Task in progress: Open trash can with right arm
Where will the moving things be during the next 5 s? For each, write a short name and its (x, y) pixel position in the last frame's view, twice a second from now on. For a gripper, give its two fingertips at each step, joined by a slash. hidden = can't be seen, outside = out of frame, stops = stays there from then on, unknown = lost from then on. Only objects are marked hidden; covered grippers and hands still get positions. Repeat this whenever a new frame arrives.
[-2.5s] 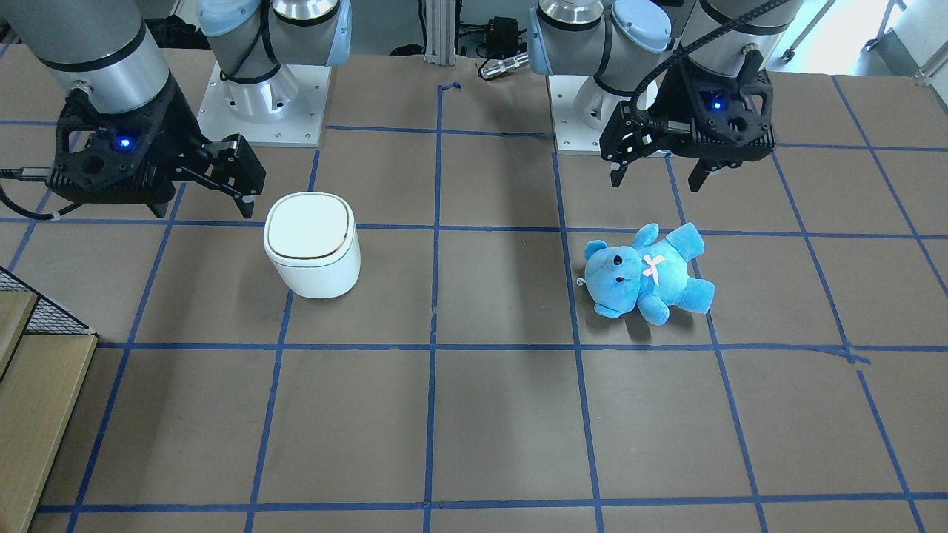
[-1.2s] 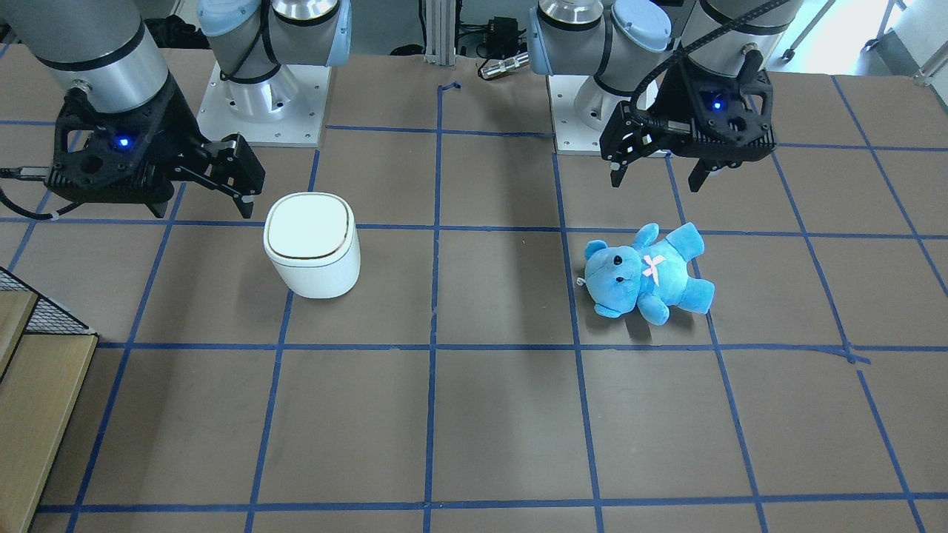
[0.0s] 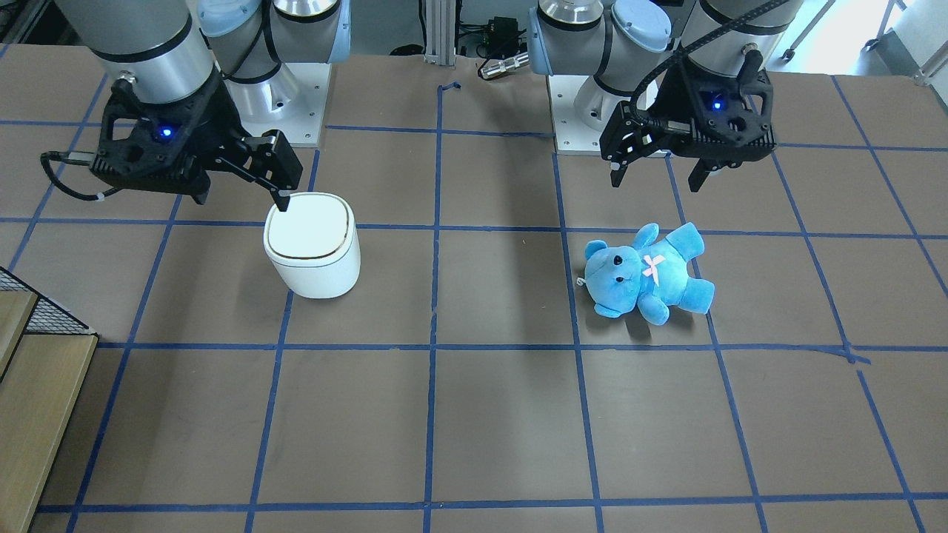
robot's right gripper: (290, 204)/(215, 197) (313, 201)/(242, 196) (309, 196)/(253, 198) (293, 199)/(282, 200) (290, 214)/(290, 214) (293, 219)/(293, 219) (283, 212)/(283, 212) (278, 212)/(278, 212) (297, 211)/(297, 211) stops

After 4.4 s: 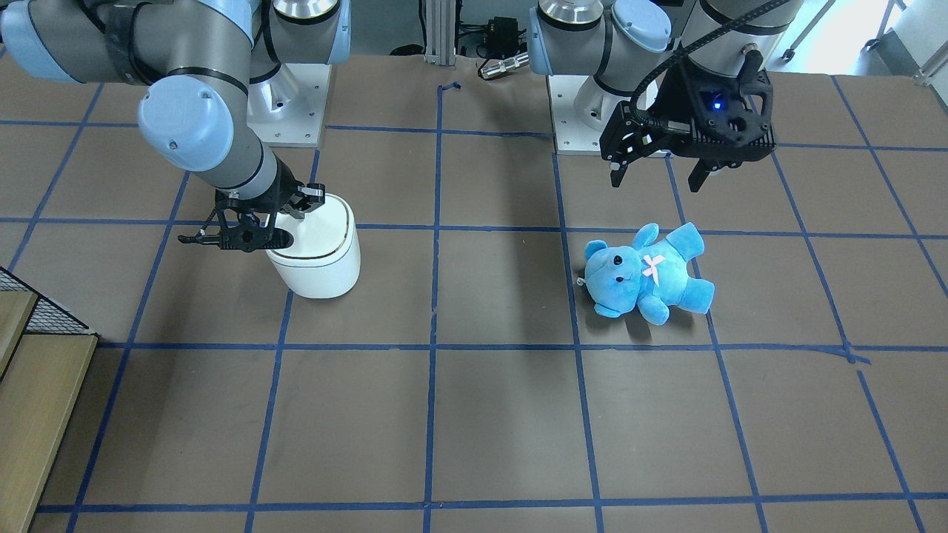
robot's right gripper: (301, 212)/(301, 212) (300, 212)/(300, 212) (298, 214)/(298, 214) (285, 201)/(285, 201) (251, 175)/(250, 175) (243, 193)/(201, 192) (240, 225)/(155, 226) (232, 220)/(149, 221) (233, 191)/(152, 193) (233, 177)/(151, 179) (236, 178)/(153, 181)

